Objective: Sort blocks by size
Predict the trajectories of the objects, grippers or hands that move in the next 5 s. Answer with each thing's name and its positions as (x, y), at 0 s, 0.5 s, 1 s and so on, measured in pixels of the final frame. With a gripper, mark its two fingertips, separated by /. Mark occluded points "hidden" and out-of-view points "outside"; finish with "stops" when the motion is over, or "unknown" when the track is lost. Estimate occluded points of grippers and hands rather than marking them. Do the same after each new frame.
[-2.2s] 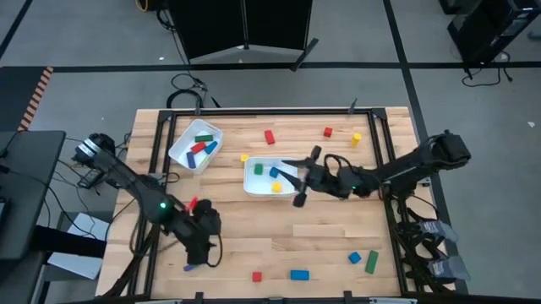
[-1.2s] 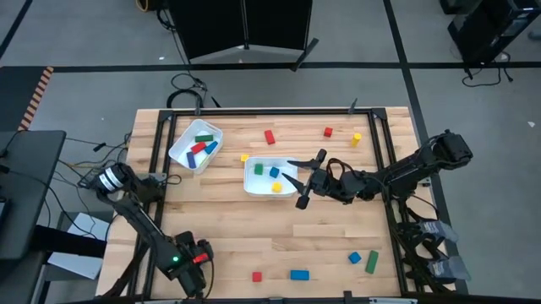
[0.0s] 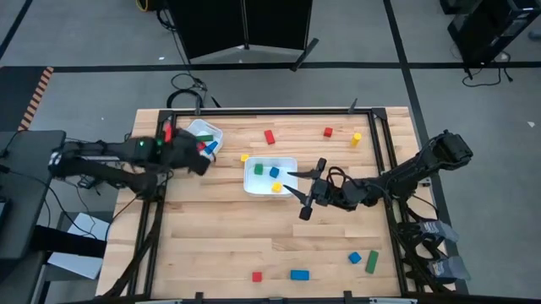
long blue block: (299, 274) (299, 274) (299, 274) (299, 274) (299, 274) (299, 274) (290, 261) (255, 214) (220, 168) (199, 143) (197, 149)
robot's left gripper: (194, 146)/(197, 148) (194, 139)/(197, 140) (202, 134)/(211, 139) (221, 154)/(226, 163) (224, 164)/(228, 173) (225, 168)/(228, 177) (224, 167)/(228, 177) (225, 173)/(227, 183) (221, 175)/(221, 187) stops
robot's right gripper: (284, 185)/(288, 173) (284, 190)/(288, 178) (284, 206)/(286, 194) (298, 247)/(296, 232) (301, 281)/(297, 263) (305, 285)/(301, 268) (301, 270)/(298, 262) (260, 211)/(259, 202) (210, 162)/(212, 154) (199, 144)/(203, 133) (201, 154)/(205, 141)

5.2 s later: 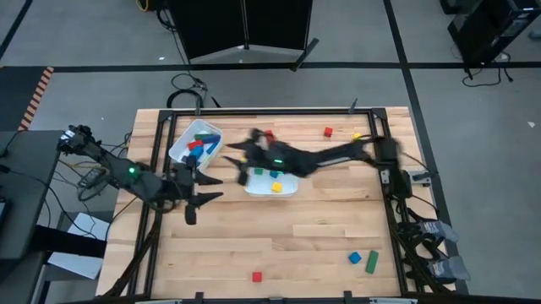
red cube: (257, 276) (257, 276) (257, 276) (257, 276) (258, 274) (261, 266) (268, 213) (267, 182) (262, 187) (248, 207) hidden
white plastic tray: (270, 177) (270, 177) (270, 177) (270, 177) (270, 177) (270, 177) (270, 177) (270, 177) (270, 180) (258, 206) (244, 207)
green cube: (259, 169) (259, 169) (259, 169) (259, 169) (259, 169) (259, 169) (259, 169) hidden hidden (256, 198) (249, 194)
blue cube: (274, 172) (274, 172) (274, 172) (274, 172) (274, 172) (274, 172) (274, 172) (274, 172) (272, 173) (267, 202) (255, 209)
small yellow block: (276, 187) (276, 187) (276, 187) (276, 187) (276, 187) (276, 187) (276, 187) (276, 187) (275, 188) (262, 215) hidden
robot's left gripper: (223, 182)/(224, 193) (245, 233)/(241, 246) (249, 258)/(243, 281) (255, 263)/(252, 286) (259, 262)/(258, 283) (263, 267)/(262, 275) (271, 209)/(272, 217) (267, 180)/(269, 187) (260, 190)/(261, 206) (238, 214)/(234, 232) (227, 213)/(221, 234)
robot's right gripper: (224, 158)/(227, 147) (288, 166)/(293, 156) (295, 172)/(300, 162) (295, 176)/(300, 165) (296, 176)/(300, 166) (296, 175)/(301, 164) (296, 177)/(300, 167) (305, 200)/(306, 189) (324, 229)/(323, 218) (318, 231)/(318, 218) (309, 224)/(309, 212)

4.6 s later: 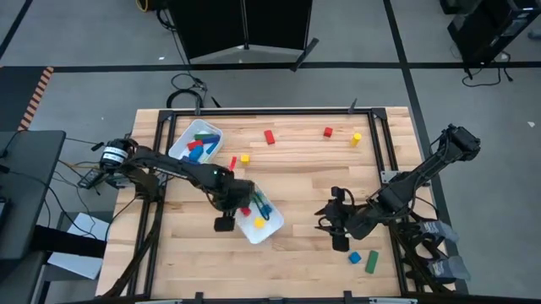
red cube: (245, 211) hidden hidden (227, 215) stops
white plastic tray: (255, 213) (241, 206) (237, 212) (234, 219) stops
green cube: (256, 198) (248, 193) hidden hidden hidden (238, 204) (238, 204) (238, 204) (238, 204) (238, 204) hidden
blue cube: (265, 209) (253, 209) (250, 213) (247, 217) hidden hidden (246, 219) (246, 219) (246, 219) hidden hidden
small yellow block: (259, 222) hidden hidden hidden hidden (240, 231) (240, 231) (240, 231) (240, 231) (240, 231) hidden
robot's left gripper: (233, 206)/(231, 225) (226, 223)/(218, 243) (233, 264)/(212, 273) (255, 246)/(233, 255) (280, 224)/(263, 239) (280, 225)/(264, 240) (288, 212)/(279, 230) (283, 189)/(284, 210) (269, 193)/(270, 214) (269, 200)/(265, 222) (278, 221)/(264, 242)
robot's right gripper: (315, 228)/(315, 215) (309, 224)/(309, 212) (308, 222)/(308, 209) (308, 222)/(308, 209) (309, 224)/(309, 212) (309, 224)/(309, 212) (309, 223)/(308, 210) (309, 223)/(308, 210) (309, 223)/(308, 210) (307, 224)/(306, 211) (304, 225)/(303, 212)

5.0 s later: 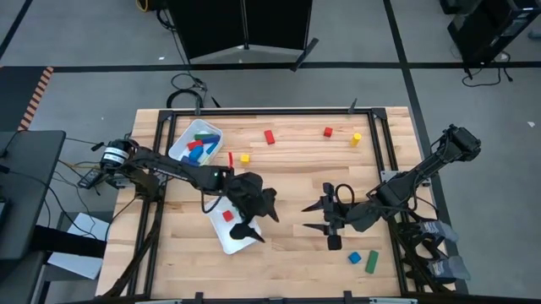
robot's left gripper: (278, 221)/(264, 242) (285, 231)/(264, 250) (273, 253)/(244, 266) (280, 235)/(251, 251) (289, 216)/(263, 236) (295, 201)/(277, 224) (295, 201)/(276, 223) (296, 200)/(279, 220) (294, 205)/(280, 223) (291, 209)/(286, 216) (292, 208)/(289, 213)
robot's right gripper: (304, 225)/(303, 212) (298, 220)/(298, 206) (299, 223)/(299, 210) (300, 224)/(300, 211) (300, 223)/(299, 210) (300, 223)/(299, 210) (300, 223)/(299, 210) (295, 194)/(299, 182) stops

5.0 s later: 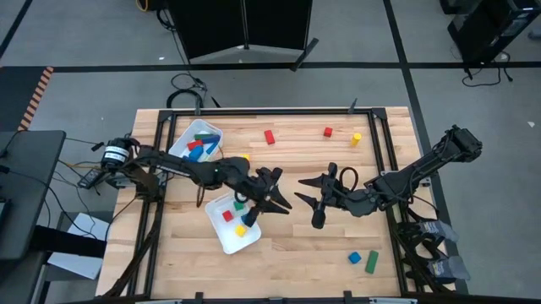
yellow cylinder block: (356, 139) (356, 139) (356, 139) (356, 139) hidden hidden hidden hidden (294, 125) (228, 129) (208, 138)
robot's left gripper: (292, 208)/(289, 213) (279, 187)/(279, 191) (248, 161)/(250, 166) (246, 151)/(251, 162) (248, 151)/(253, 162) (239, 144)/(243, 155) (228, 144)/(230, 155) (210, 142)/(210, 152) (204, 139)/(205, 148) (194, 136)/(195, 146) (193, 136)/(194, 146)
robot's right gripper: (295, 193)/(299, 182) (294, 193)/(298, 181) (293, 172)/(299, 162) (310, 157)/(316, 149) (337, 146)/(352, 142) (347, 139)/(364, 139) (351, 140)/(362, 142) (342, 140)/(348, 140) (287, 127)/(293, 125) (218, 133)/(222, 129) (200, 141)/(208, 133)

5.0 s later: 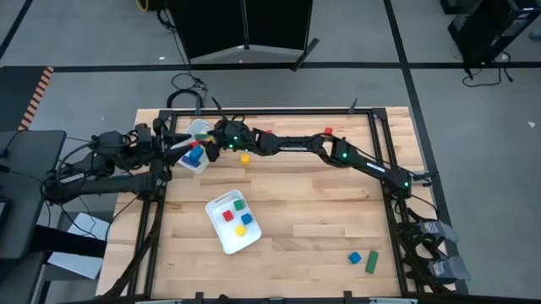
yellow cylinder block: (208, 138) (203, 137) (199, 136) (195, 135) hidden hidden hidden hidden (196, 133) stops
yellow cube: (244, 158) (244, 158) (244, 158) (244, 158) (244, 157) (244, 156) hidden hidden hidden (234, 236) (232, 239)
robot's left gripper: (193, 136)/(194, 146) (207, 142)/(210, 150) (237, 146)/(239, 157) (244, 150)/(243, 163) (245, 155)/(245, 163) (248, 163)/(246, 170) (228, 211)/(224, 219) (241, 217)/(235, 239) (252, 216)/(248, 236) (253, 221)/(249, 241) (249, 211)/(244, 233)
robot's right gripper: (200, 141)/(208, 133) (228, 124)/(238, 114) (287, 118)/(297, 107) (302, 125)/(312, 113) (301, 126)/(311, 115) (299, 148)/(306, 134) (311, 200)/(313, 184) (337, 245)/(338, 228) (360, 268)/(355, 249) (358, 267)/(354, 255) (330, 254)/(328, 245)

